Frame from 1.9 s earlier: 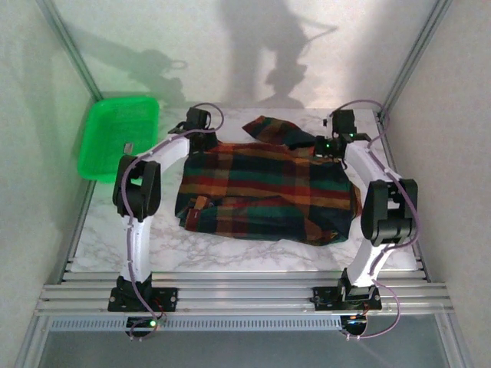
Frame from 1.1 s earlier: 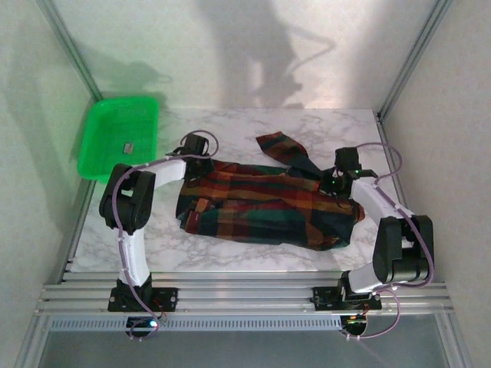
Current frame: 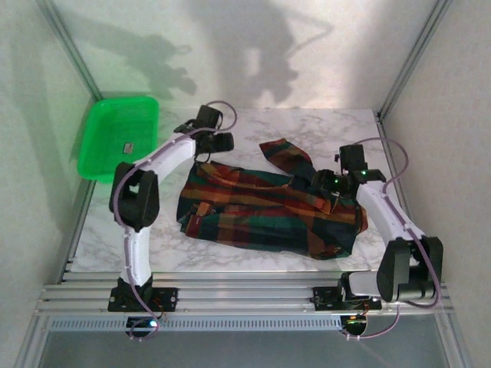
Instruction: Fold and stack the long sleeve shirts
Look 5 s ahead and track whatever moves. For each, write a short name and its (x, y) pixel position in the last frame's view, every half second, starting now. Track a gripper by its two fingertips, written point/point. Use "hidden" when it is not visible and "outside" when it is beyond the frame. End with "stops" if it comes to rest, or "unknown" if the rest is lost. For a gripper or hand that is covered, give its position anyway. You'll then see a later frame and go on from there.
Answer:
dark plaid long sleeve shirt: (272, 207) (272, 207) (274, 206) (275, 206) (275, 205) (275, 203) (275, 199) (275, 196) stops
robot's left gripper: (209, 146)/(228, 144) (215, 165)/(230, 166) (223, 176)/(223, 176) (204, 164)/(204, 164) (185, 139)/(200, 131) (235, 169)/(251, 161) (226, 183)/(240, 174) (226, 169)/(239, 161) (226, 161)/(240, 154) (227, 162)/(242, 154) (219, 121)/(239, 110)
robot's right gripper: (317, 184)/(334, 190) (307, 197)/(322, 201) (311, 200)/(325, 203) (314, 198)/(324, 201) (312, 194)/(328, 200) (300, 141)/(317, 141) (291, 152)/(305, 150) (287, 134)/(287, 134) (286, 114)/(297, 116) (268, 132)/(282, 134) (269, 141)/(283, 143)

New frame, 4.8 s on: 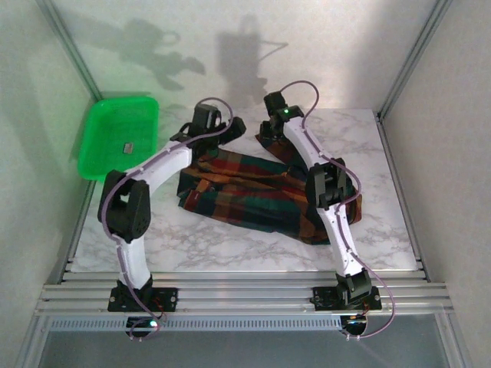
dark plaid long sleeve shirt: (273, 193) (273, 193) (272, 193) (271, 194) (269, 194) (268, 197) (267, 202) (267, 202) (267, 202) (268, 199) (269, 195)
robot's left gripper: (222, 137)/(242, 127) (212, 116)/(233, 104) (194, 129)/(216, 116) (178, 154)/(200, 138) (195, 175)/(215, 159) (206, 199)/(227, 185) (220, 207)/(247, 202) (241, 233)/(259, 248) (235, 252)/(248, 266) (238, 256)/(238, 257) (247, 210)/(247, 210)
robot's right gripper: (266, 136)/(281, 137) (272, 144)/(282, 145) (280, 139)/(281, 139) (268, 110)/(268, 110) (271, 192)/(271, 192) (256, 225)/(258, 225) (275, 209)/(291, 213) (313, 197)/(331, 208) (311, 206)/(329, 217) (314, 204)/(332, 216) (316, 199)/(333, 211)

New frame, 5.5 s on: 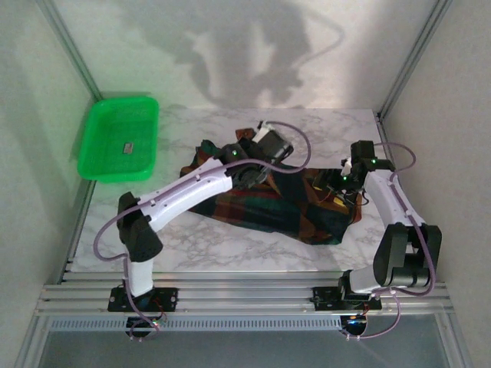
robot's left gripper: (250, 145)/(250, 145) (253, 137)/(253, 137) (257, 138)/(257, 138) (258, 143)/(258, 143) (255, 157)/(255, 157) (256, 157)/(256, 157) (257, 156)/(257, 156) (254, 153)/(254, 153) (248, 144)/(248, 144) (239, 142)/(239, 142) (208, 150)/(232, 157)
robot's right gripper: (317, 187)/(334, 199) (319, 187)/(334, 197) (329, 179)/(335, 184) (345, 180)/(346, 182) (349, 166)/(358, 178) (325, 169)/(337, 178) (314, 181)/(328, 186) (313, 178)/(327, 182) (317, 185)/(326, 188) (315, 185)/(324, 189) (311, 184)/(322, 191)

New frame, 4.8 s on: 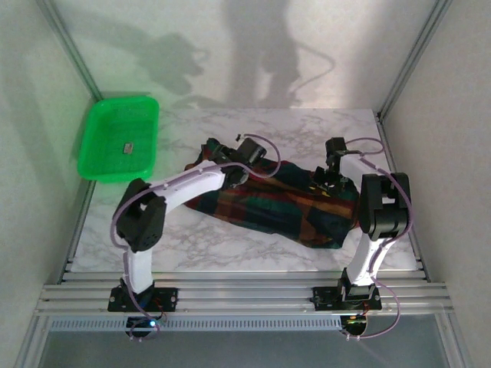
robot's left gripper: (221, 152)/(232, 159) (203, 172)/(227, 168) (219, 185)/(234, 171) (221, 183)/(230, 171) (223, 166)/(223, 166) (228, 152)/(228, 152) (249, 109)/(249, 109) (238, 153)/(238, 153) (219, 157)/(219, 157) (189, 155)/(209, 148) (229, 158)/(238, 155)
robot's right gripper: (313, 187)/(322, 192) (310, 173)/(324, 182) (303, 181)/(317, 188) (299, 182)/(313, 188) (299, 182)/(312, 188) (299, 183)/(312, 189) (311, 183)/(324, 190) (312, 182)/(324, 190) (312, 187)/(324, 195) (311, 187)/(323, 195) (313, 196)/(323, 203)

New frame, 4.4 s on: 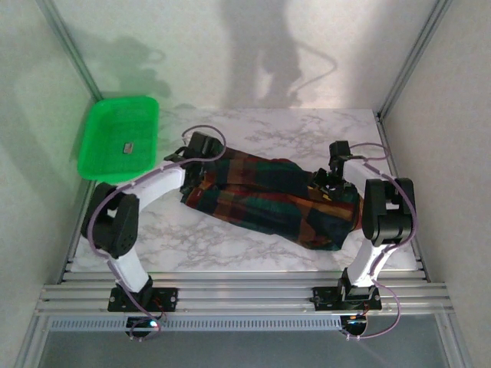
dark plaid long sleeve shirt: (272, 199) (269, 195) (265, 191) (258, 184) (252, 179) (253, 181) (261, 186) (268, 189) stops
robot's left gripper: (193, 162)/(212, 158) (231, 148)/(241, 145) (207, 172)/(215, 169) (198, 195)/(212, 186) (213, 137)/(230, 132) (201, 173)/(216, 172) (221, 202)/(236, 199) (231, 209)/(244, 205) (205, 188)/(219, 182) (214, 224)/(226, 221) (223, 233)/(224, 232)
robot's right gripper: (311, 187)/(323, 195) (312, 190)/(324, 198) (317, 192)/(324, 198) (293, 142)/(301, 151) (275, 147)/(288, 155) (277, 192)/(289, 199) (294, 171)/(306, 177) (286, 158)/(298, 164) (262, 184)/(277, 190) (265, 227)/(279, 233) (275, 224)/(288, 231)

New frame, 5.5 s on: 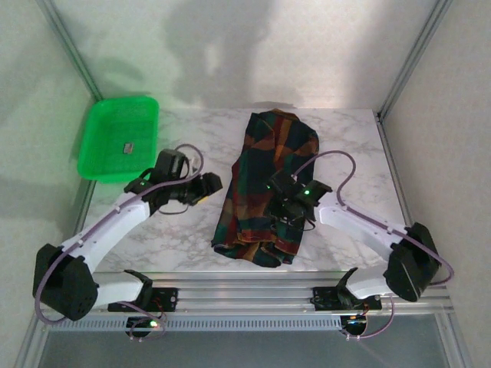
robot's left gripper: (210, 194)/(222, 187) (226, 222)/(237, 219) (232, 227)/(241, 222) (236, 229)/(245, 225) (244, 223)/(250, 221) (241, 215)/(241, 215) (231, 224)/(231, 224) (231, 225)/(231, 225) (214, 226)/(232, 221) (210, 230)/(229, 224) (220, 236)/(239, 230)
robot's right gripper: (271, 213)/(289, 220) (278, 220)/(298, 229) (278, 221)/(298, 229) (282, 229)/(301, 237) (286, 232)/(305, 241) (289, 232)/(308, 242) (286, 230)/(306, 239) (285, 228)/(305, 237) (274, 225)/(292, 231) (286, 240)/(307, 252) (291, 250)/(309, 267)

